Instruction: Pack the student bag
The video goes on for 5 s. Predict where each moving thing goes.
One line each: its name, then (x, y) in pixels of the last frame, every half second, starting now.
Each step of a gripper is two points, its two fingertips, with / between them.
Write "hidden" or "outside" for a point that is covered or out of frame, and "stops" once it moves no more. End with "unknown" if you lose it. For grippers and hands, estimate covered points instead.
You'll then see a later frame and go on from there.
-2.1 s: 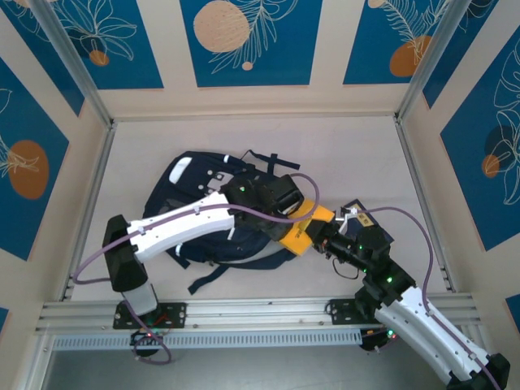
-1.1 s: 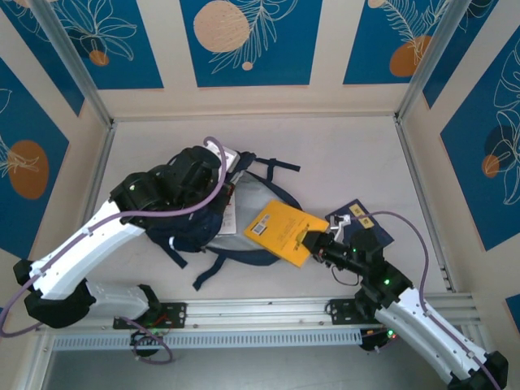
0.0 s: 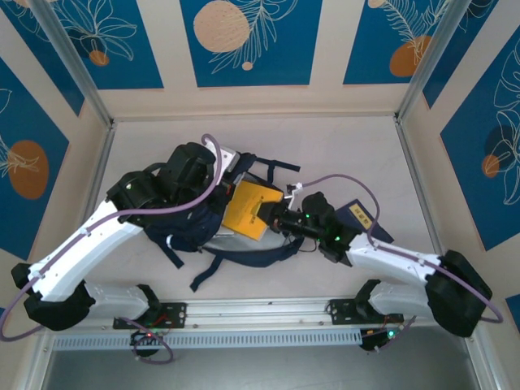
navy blue backpack: (221, 209) (219, 207) (220, 208) (218, 207) (217, 205) (212, 201) (204, 196) (196, 190) stops
yellow book: (244, 208) (232, 207) hidden hidden hidden hidden hidden hidden hidden hidden hidden
dark blue book with yellow label: (359, 231) (359, 231) hidden hidden (359, 231) (359, 231) (359, 231) (359, 231) (357, 231) (339, 239) (339, 239)
robot's left gripper: (231, 187)/(231, 187) (231, 185)/(231, 185) (236, 188)/(236, 188) (242, 185)/(242, 185) (233, 180)/(233, 180) (232, 182)/(232, 182) (248, 183)/(248, 183) (229, 176)/(240, 174) (231, 193)/(249, 194) (243, 213)/(261, 216) (253, 228)/(269, 232)
robot's right gripper: (254, 210)/(255, 211) (241, 210)/(243, 212) (206, 199)/(208, 201) (191, 188)/(199, 194) (204, 194)/(221, 200) (240, 211)/(254, 214) (322, 203)/(338, 213) (354, 222)/(368, 238) (345, 224)/(357, 242) (318, 234)/(329, 251) (335, 219)/(352, 238)

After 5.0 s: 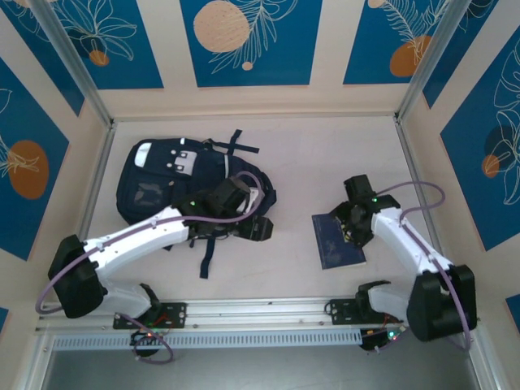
dark blue book with yellow label: (339, 239) (326, 239) (313, 239) (302, 239) (298, 237) (298, 236) (297, 235) (297, 235) (292, 238) (287, 236) (285, 233)
robot's left gripper: (253, 228)/(270, 232) (255, 229)/(272, 234) (258, 236)/(275, 240) (268, 241)/(281, 244) (275, 242)/(288, 246) (275, 243)/(288, 246) (275, 243)/(287, 246) (260, 243)/(278, 247) (251, 241)/(272, 242) (255, 242)/(274, 240) (272, 238)/(280, 237)
robot's right gripper: (336, 219)/(353, 238) (337, 218)/(354, 235) (307, 237)/(324, 249) (311, 242)/(323, 249) (308, 243)/(317, 247) (309, 234)/(316, 239) (306, 234)/(308, 237) (307, 236)/(307, 237) (303, 241)/(303, 241) (300, 240)/(300, 240) (299, 238)/(300, 238)

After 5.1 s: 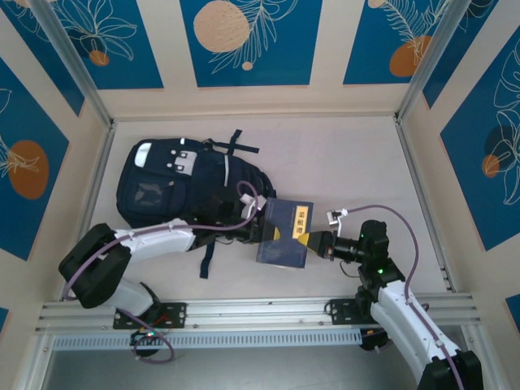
dark blue book with yellow label: (285, 232) (279, 227) (253, 210) (232, 199) (219, 194) (217, 196) (215, 196) (249, 203) (282, 211) (292, 220) (296, 222)
robot's left gripper: (273, 237)/(279, 236) (272, 233)/(273, 233) (250, 217)/(251, 216) (227, 204)/(227, 203) (219, 202)/(220, 201) (217, 204)/(217, 203) (215, 204)/(215, 203) (207, 217)/(212, 205) (208, 198)/(229, 192) (208, 180)/(231, 180) (221, 178)/(234, 178)
robot's right gripper: (299, 238)/(299, 238) (301, 233)/(304, 239) (296, 235)/(298, 241) (279, 221)/(284, 230) (248, 207)/(254, 218) (230, 198)/(234, 207) (228, 202)/(228, 203) (258, 204)/(259, 205) (294, 218)/(294, 219) (301, 228)/(302, 229) (303, 228)/(304, 229)

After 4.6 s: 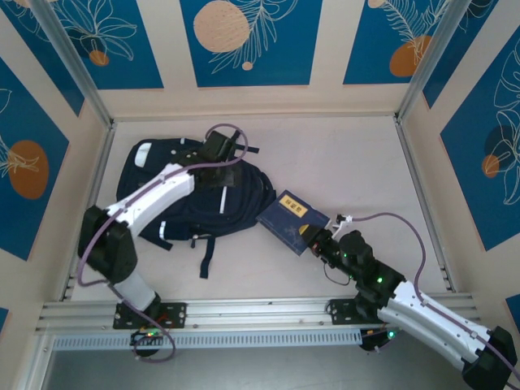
navy blue backpack: (193, 188) (193, 188) (196, 188) (209, 194) (223, 200) (225, 202) (227, 204) stops
dark blue book with yellow label: (293, 222) (297, 222) (301, 222) (314, 219) (327, 215) (310, 213) (292, 211) stops
robot's left gripper: (212, 175)/(233, 176) (226, 181)/(236, 180) (237, 186)/(237, 186) (243, 183)/(243, 183) (248, 179)/(248, 179) (255, 181)/(255, 181) (254, 190)/(267, 193) (264, 193)/(282, 204) (273, 196)/(291, 210) (280, 203)/(283, 206) (270, 195)/(270, 195)
robot's right gripper: (301, 228)/(302, 230) (304, 228)/(305, 230) (309, 229)/(310, 230) (325, 219)/(326, 220) (333, 222)/(335, 223) (302, 220)/(303, 221) (299, 214)/(300, 215) stops

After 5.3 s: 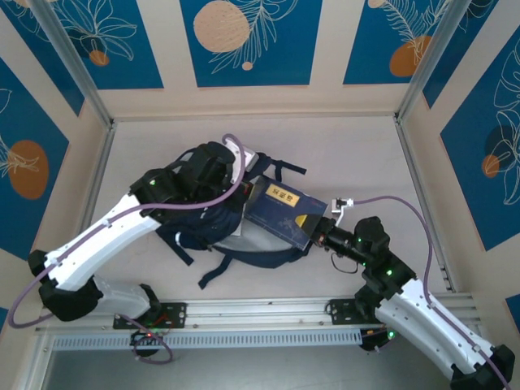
dark blue book with yellow label: (286, 212) (276, 221) (255, 211) (241, 207) (225, 202) hidden hidden hidden hidden hidden hidden
robot's left gripper: (250, 186)/(250, 186) (240, 184)/(240, 184) (239, 184)/(239, 184) (239, 184)/(239, 184) (242, 185)/(243, 185) (247, 184)/(248, 184) (249, 179)/(249, 180) (245, 178)/(246, 178) (249, 193)/(266, 196) (194, 219)/(215, 216) (178, 244)/(200, 233)
robot's right gripper: (297, 219)/(297, 220) (287, 225)/(288, 226) (259, 214)/(261, 215) (253, 213)/(254, 214) (234, 203)/(235, 205) (201, 187)/(203, 190) (195, 184)/(206, 193) (226, 206)/(236, 213) (304, 207)/(310, 212) (285, 236)/(292, 237) (274, 252)/(278, 252)

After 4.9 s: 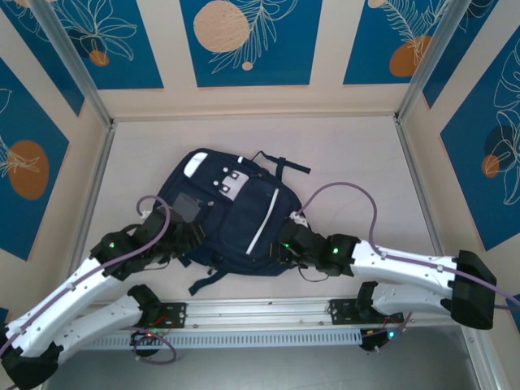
navy blue backpack: (232, 213) (231, 204) (229, 197) stops
robot's left gripper: (176, 246)/(198, 234) (183, 242)/(203, 233) (181, 239)/(200, 230) (178, 234)/(195, 223) (178, 234)/(189, 225) (174, 232)/(184, 223) (177, 231)/(186, 223) stops
robot's right gripper: (275, 249)/(279, 249) (277, 231)/(281, 232) (244, 235)/(255, 234) (228, 261)/(245, 258) (236, 254)/(244, 253) (255, 253)/(263, 252) (216, 249)/(226, 248) (220, 249)/(230, 250) (224, 249)/(228, 249) (225, 252)/(228, 252) (229, 253)/(229, 253)

